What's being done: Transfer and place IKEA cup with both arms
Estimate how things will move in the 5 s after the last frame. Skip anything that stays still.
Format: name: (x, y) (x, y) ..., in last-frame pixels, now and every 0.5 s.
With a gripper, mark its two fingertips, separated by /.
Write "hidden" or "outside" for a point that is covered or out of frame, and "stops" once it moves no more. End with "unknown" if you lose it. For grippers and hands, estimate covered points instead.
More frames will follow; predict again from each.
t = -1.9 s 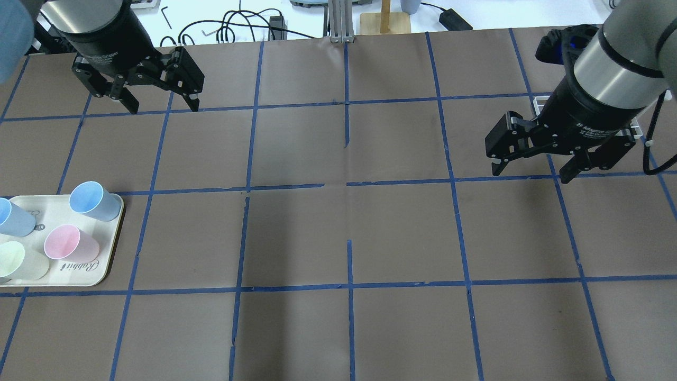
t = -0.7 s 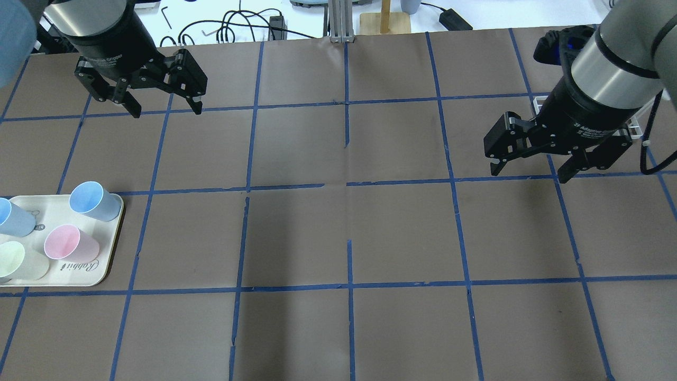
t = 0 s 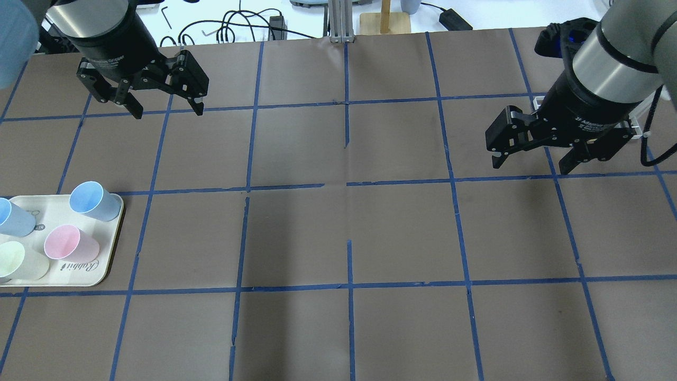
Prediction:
robot's right gripper: (497, 164)/(559, 169) (502, 144)/(561, 146) (561, 125)/(616, 120) (589, 116)/(638, 108) (598, 107)/(642, 96) (595, 107)/(637, 96) (588, 113)/(627, 104) (585, 115)/(623, 106) (583, 116)/(620, 107) (581, 116)/(616, 108) (586, 115)/(614, 108)

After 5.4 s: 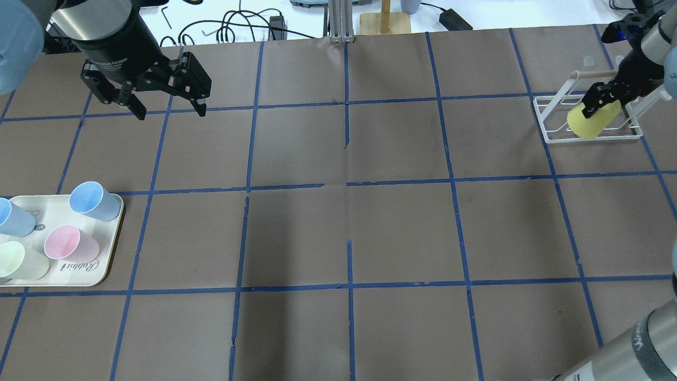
yellow plastic cup: (592, 119) (604, 114) (616, 109) (580, 106) (492, 90) (417, 64) (396, 62) (382, 71) (369, 81) (362, 83) (356, 87)
robot's left gripper: (142, 114)/(198, 111) (141, 114)/(197, 110) (141, 113)/(196, 109) (141, 113)/(197, 109) (177, 132)/(227, 119) (233, 140)/(269, 108) (282, 109)/(292, 52) (301, 90)/(299, 31) (325, 89)/(328, 33) (333, 87)/(338, 31) (336, 80)/(341, 30)
robot's right gripper: (589, 112)/(616, 106) (597, 108)/(625, 101) (615, 101)/(646, 92) (584, 101)/(611, 95) (488, 83)/(503, 93) (417, 45)/(424, 75) (405, 45)/(404, 85) (389, 57)/(388, 99) (375, 63)/(375, 106) (372, 64)/(373, 108) (363, 67)/(365, 112)

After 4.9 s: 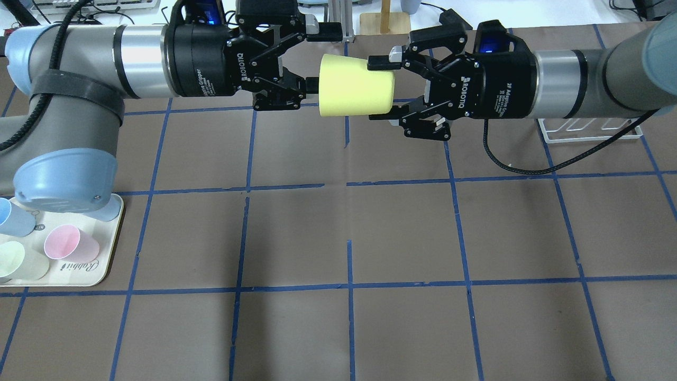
yellow plastic cup: (357, 87) (355, 87) (353, 87) (353, 87) (353, 87) (351, 89) (348, 91) (325, 94) (267, 104) (182, 127) (91, 155)
robot's left gripper: (335, 82)/(340, 30) (341, 84)/(346, 46) (343, 89)/(347, 57) (344, 85)/(348, 56) (346, 77)/(348, 61) (348, 69)/(348, 66) (346, 67)/(346, 65) (328, 75)/(329, 73) (277, 83)/(278, 81) (185, 114)/(187, 114) (73, 153)/(75, 153)
robot's right gripper: (363, 68)/(365, 112) (362, 67)/(364, 112) (362, 66)/(364, 111) (362, 66)/(364, 111) (362, 66)/(364, 111) (367, 55)/(370, 118) (391, 52)/(392, 117) (449, 67)/(452, 127) (489, 109)/(506, 154) (510, 142)/(553, 169) (493, 155)/(554, 167)

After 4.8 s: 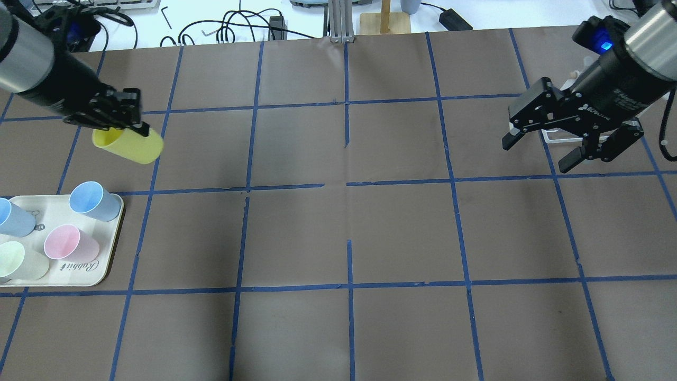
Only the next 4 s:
yellow plastic cup: (129, 142) (31, 175) (19, 187) (28, 199) (37, 204) (44, 207) (50, 208) stops
robot's left gripper: (116, 138)/(118, 138) (30, 170)/(31, 170) (26, 182)/(27, 182) (39, 195)/(41, 195) (42, 202)/(52, 202) outside/(36, 187) (42, 130)/(87, 125) (134, 109)/(188, 103) (146, 109)/(203, 105)
robot's right gripper: (501, 150)/(557, 168) (488, 160)/(552, 170) (484, 169)/(546, 174) (490, 169)/(550, 170) (497, 166)/(558, 169) (500, 165)/(562, 169) stops

